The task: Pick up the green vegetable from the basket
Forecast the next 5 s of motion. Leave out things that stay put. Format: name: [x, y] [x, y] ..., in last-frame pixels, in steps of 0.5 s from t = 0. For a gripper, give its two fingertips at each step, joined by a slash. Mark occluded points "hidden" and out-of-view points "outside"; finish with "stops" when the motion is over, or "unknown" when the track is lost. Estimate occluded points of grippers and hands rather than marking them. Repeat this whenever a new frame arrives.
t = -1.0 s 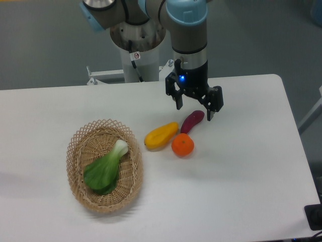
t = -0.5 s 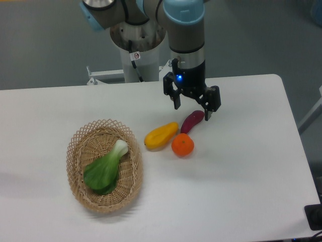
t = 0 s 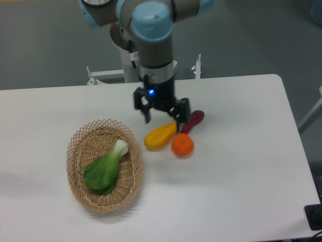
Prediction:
green bok choy: [105, 169] [105, 169] [105, 169] [105, 169] [104, 169] [103, 170] [103, 171] [104, 171] [117, 170] [156, 165] [171, 162]
gripper: [179, 128]/[151, 119] [138, 150]/[112, 141] [126, 157]/[105, 143] [125, 158]/[105, 144] [125, 158]/[104, 145] [121, 158]/[110, 152] [119, 158]/[111, 154] [119, 157]/[112, 153] [131, 154]/[123, 150] [171, 149]/[163, 145] [201, 137]/[192, 134]

